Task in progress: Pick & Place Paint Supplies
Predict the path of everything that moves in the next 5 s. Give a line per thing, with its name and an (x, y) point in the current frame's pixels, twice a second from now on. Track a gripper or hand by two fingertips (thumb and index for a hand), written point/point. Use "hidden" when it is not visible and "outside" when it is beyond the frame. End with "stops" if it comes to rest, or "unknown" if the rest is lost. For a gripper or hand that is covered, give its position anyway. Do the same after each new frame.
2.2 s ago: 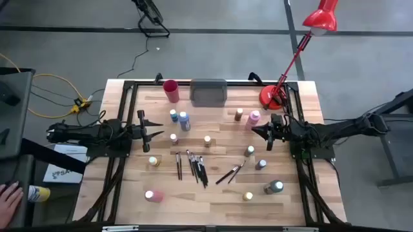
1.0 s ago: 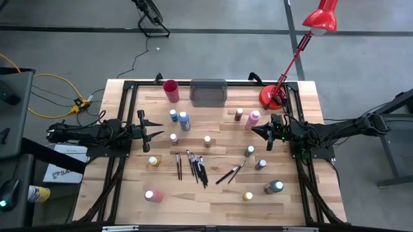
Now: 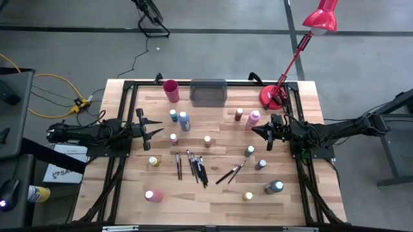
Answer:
small blue paint bottle: (174, 116) (174, 116) (174, 116) (174, 116) (174, 116) (174, 116) (174, 116) (174, 116) (174, 116) (174, 116) (179, 107)
robot's left gripper: (163, 124)/(164, 129) (156, 109)/(158, 114) (156, 102)/(160, 112) (175, 106)/(173, 117) (174, 109)/(169, 118) (175, 107)/(170, 115) (175, 109)/(170, 114) stops

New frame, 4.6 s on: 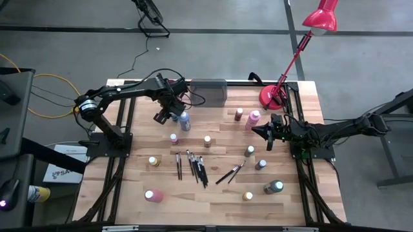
small blue paint bottle: (174, 116) (181, 104) (188, 93) (195, 81) hidden hidden hidden hidden hidden hidden (195, 84)
human hand: outside outside outside (196, 226)/(196, 217) (200, 221)/(199, 209) (205, 217)/(203, 201) (210, 212)/(206, 193) (211, 211)/(206, 191) (210, 208)/(205, 189) outside outside
robot's left gripper: (175, 110)/(171, 116) (174, 111)/(172, 115) (176, 86)/(175, 91) (192, 76)/(191, 81) (195, 81)/(195, 85) (196, 82)/(197, 86) (194, 81)/(195, 85) (195, 82)/(196, 86) (194, 81)/(195, 85) (193, 75)/(195, 84) (186, 80)/(187, 90)

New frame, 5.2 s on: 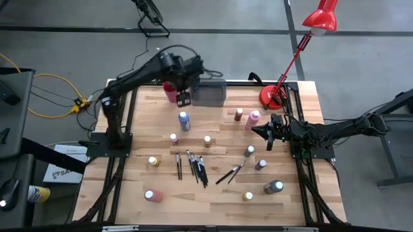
robot's left gripper: (180, 86)/(183, 97) (169, 118)/(169, 130) (171, 129)/(172, 140) (173, 130)/(174, 140) (175, 131)/(175, 141) (177, 134)/(177, 141) (176, 135)/(176, 142) (171, 128)/(170, 135) (174, 131)/(173, 138) stops

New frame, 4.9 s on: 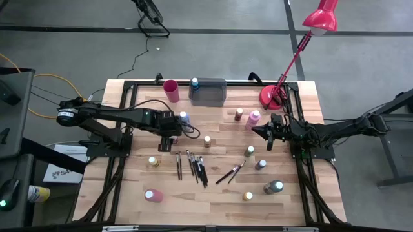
small purple paint bottle: (174, 139) (174, 139) (174, 139) (176, 137) (186, 112) hidden hidden hidden hidden hidden hidden
robot's left gripper: (175, 129)/(174, 138) (174, 131)/(173, 140) (175, 133)/(174, 139) (175, 132)/(174, 137) (184, 105)/(184, 111) (196, 88)/(198, 93) (195, 86)/(197, 90) stops

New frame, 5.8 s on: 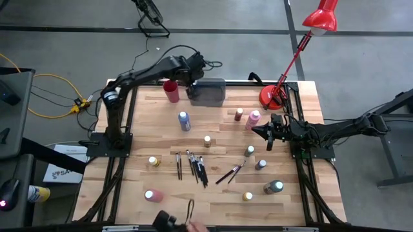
small yellow paint bottle: (154, 161) (154, 161) (154, 161) (154, 161) hidden hidden hidden hidden hidden (187, 122) hidden
robot's left gripper: (189, 80)/(192, 89) (174, 100)/(174, 112) (152, 133)/(154, 143) (150, 146)/(153, 156) (152, 150)/(154, 161) (152, 153)/(154, 163) (152, 154)/(154, 165) (153, 157)/(153, 162) (159, 148)/(159, 153) (183, 113)/(183, 119) (196, 91)/(196, 95)

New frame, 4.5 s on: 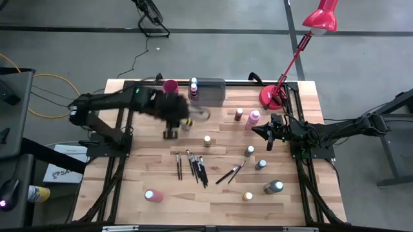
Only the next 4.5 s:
human hand: outside outside (208, 230)/(209, 223) (207, 228)/(208, 214) (207, 226)/(206, 206) (207, 225)/(206, 204) (207, 223)/(206, 203) (207, 225)/(205, 205) outside outside
robot's left gripper: (183, 113)/(183, 119) (196, 91)/(196, 95) (193, 89)/(193, 94) (193, 92)/(193, 96) (192, 90)/(192, 94) (192, 92)/(192, 96) (193, 93)/(192, 97) (192, 87)/(191, 95) (199, 84)/(197, 92) (209, 119)/(201, 125)

